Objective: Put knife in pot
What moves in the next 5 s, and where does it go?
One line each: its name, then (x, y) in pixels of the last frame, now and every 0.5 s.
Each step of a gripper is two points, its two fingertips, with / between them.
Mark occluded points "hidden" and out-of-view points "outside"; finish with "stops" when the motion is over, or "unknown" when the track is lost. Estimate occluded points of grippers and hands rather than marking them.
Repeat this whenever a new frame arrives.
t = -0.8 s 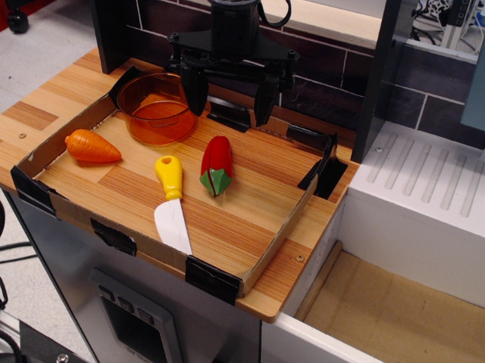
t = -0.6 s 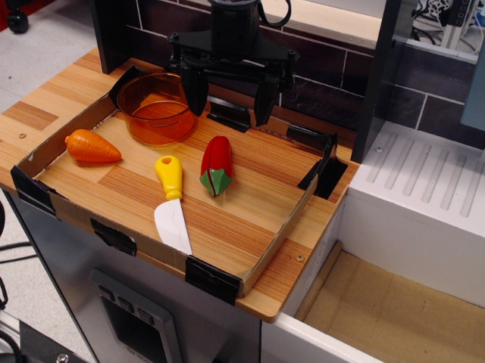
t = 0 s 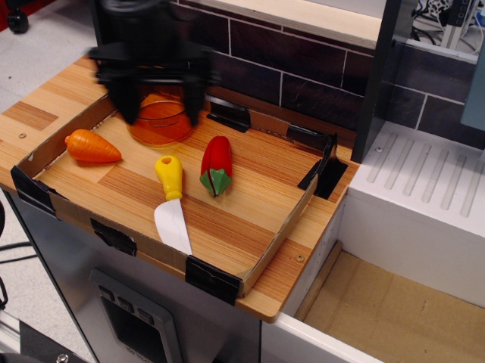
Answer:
toy knife with yellow handle and white blade: (172, 206) (172, 206) (172, 206) (172, 206) (171, 206) (166, 205) (168, 203) (174, 163) (181, 115) (170, 103) (164, 96)
black robot gripper: (130, 124)/(194, 125) (118, 156)/(178, 155) (114, 179)/(173, 176) (125, 189)/(181, 183) (133, 191)/(188, 184) (136, 185)/(178, 179) (137, 179)/(177, 172) (138, 137)/(175, 127) (140, 91)/(175, 79) (130, 85)/(162, 74) (125, 85)/(156, 76)

